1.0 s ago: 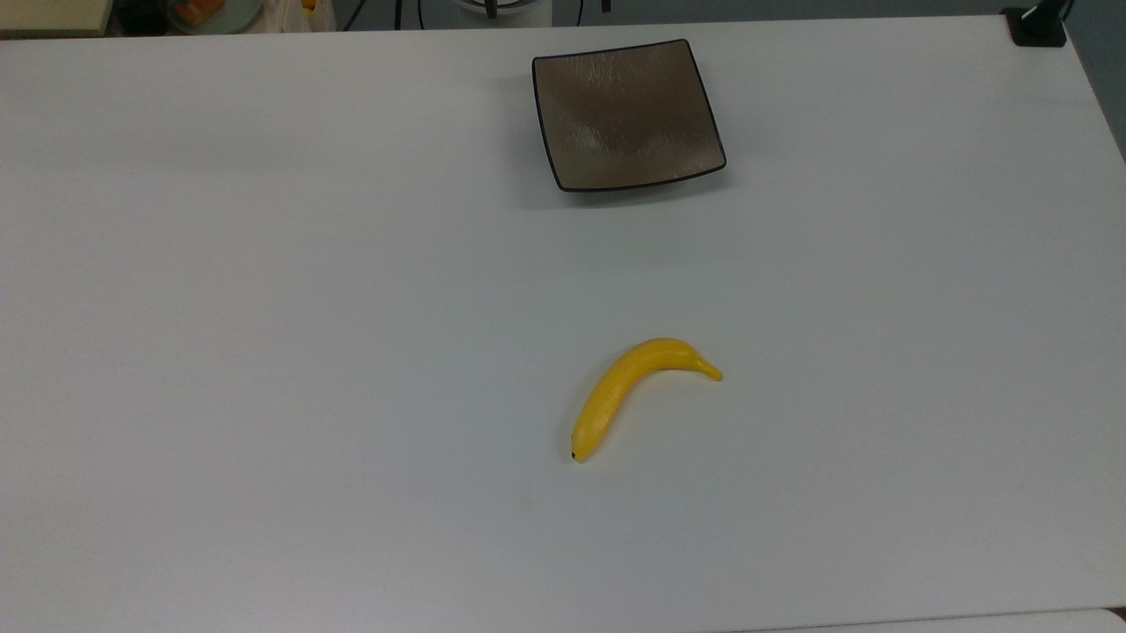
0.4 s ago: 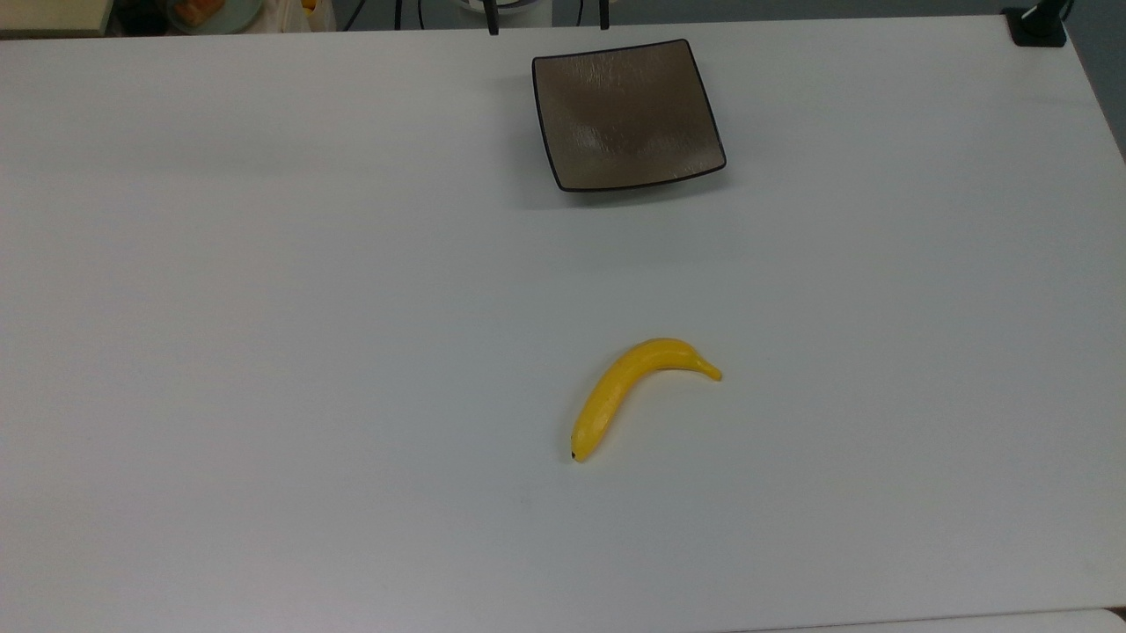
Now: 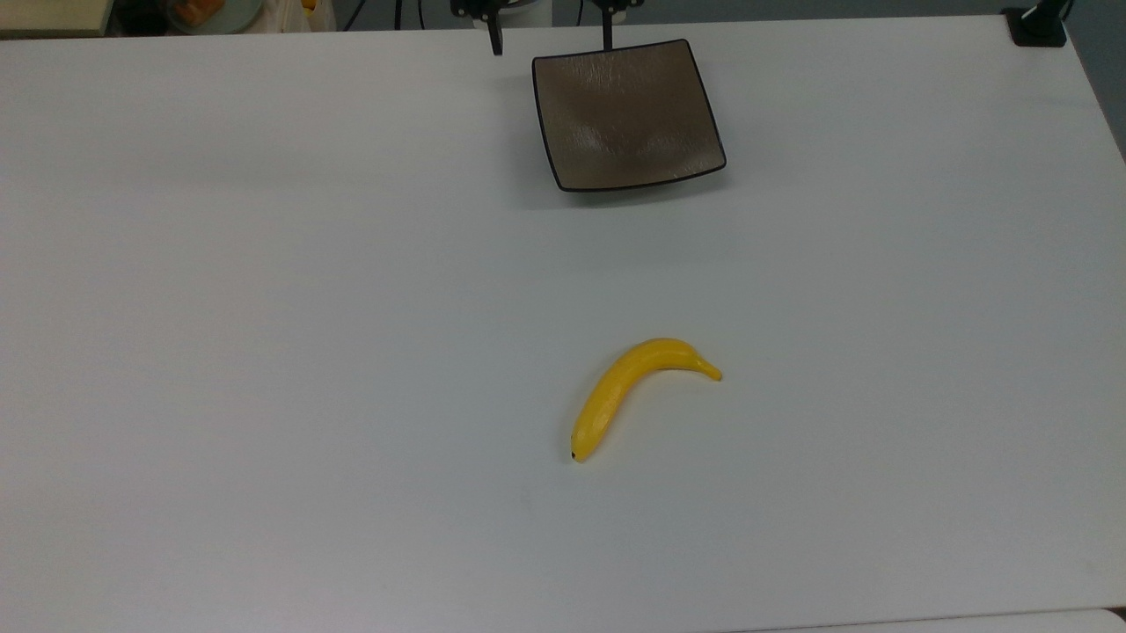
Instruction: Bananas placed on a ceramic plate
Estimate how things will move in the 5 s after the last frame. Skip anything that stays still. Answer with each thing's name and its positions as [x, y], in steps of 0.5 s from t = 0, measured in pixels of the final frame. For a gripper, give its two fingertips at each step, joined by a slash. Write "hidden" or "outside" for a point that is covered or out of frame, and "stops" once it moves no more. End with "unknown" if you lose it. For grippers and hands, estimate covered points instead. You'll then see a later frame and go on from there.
yellow banana: [630, 382] [630, 382] [630, 382] [630, 382] [630, 382] [630, 382] [630, 382] [627, 378] [628, 370] [626, 267] [612, 94]
gripper: [502, 37]/[602, 31] [511, 94]/[611, 108] [524, 189]/[608, 225] [555, 278]/[628, 321] [575, 333]/[642, 378] [576, 353]/[642, 396] [584, 364]/[643, 402] [603, 380]/[626, 394] [604, 378]/[627, 392] [599, 277]/[628, 288] [576, 102]/[608, 106]

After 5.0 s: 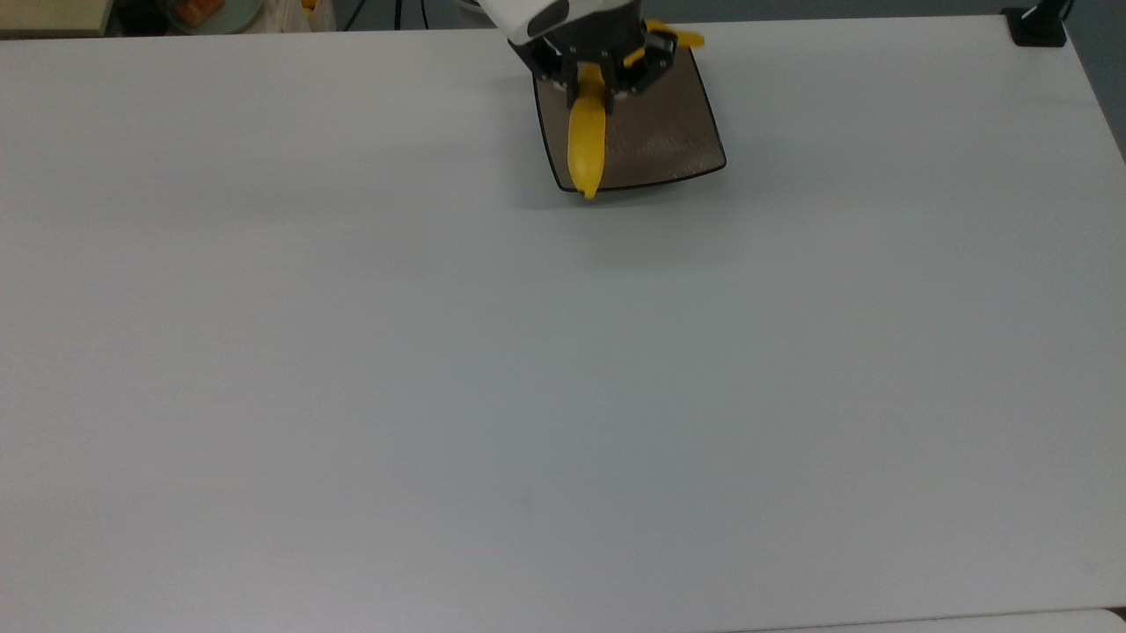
yellow banana: [611, 81] [602, 42] [597, 42] [607, 71] [626, 92] [622, 96] [618, 97] [616, 98] [616, 107] stops
gripper: [575, 94]/[607, 98] [569, 42]/[598, 45] [566, 57]/[593, 60] [578, 89]/[603, 93] [601, 106]/[624, 111] [594, 107]/[617, 113] [592, 107]/[615, 113] [588, 107]/[615, 114] [568, 100]/[622, 115] [569, 82]/[643, 101] [550, 17]/[637, 39]

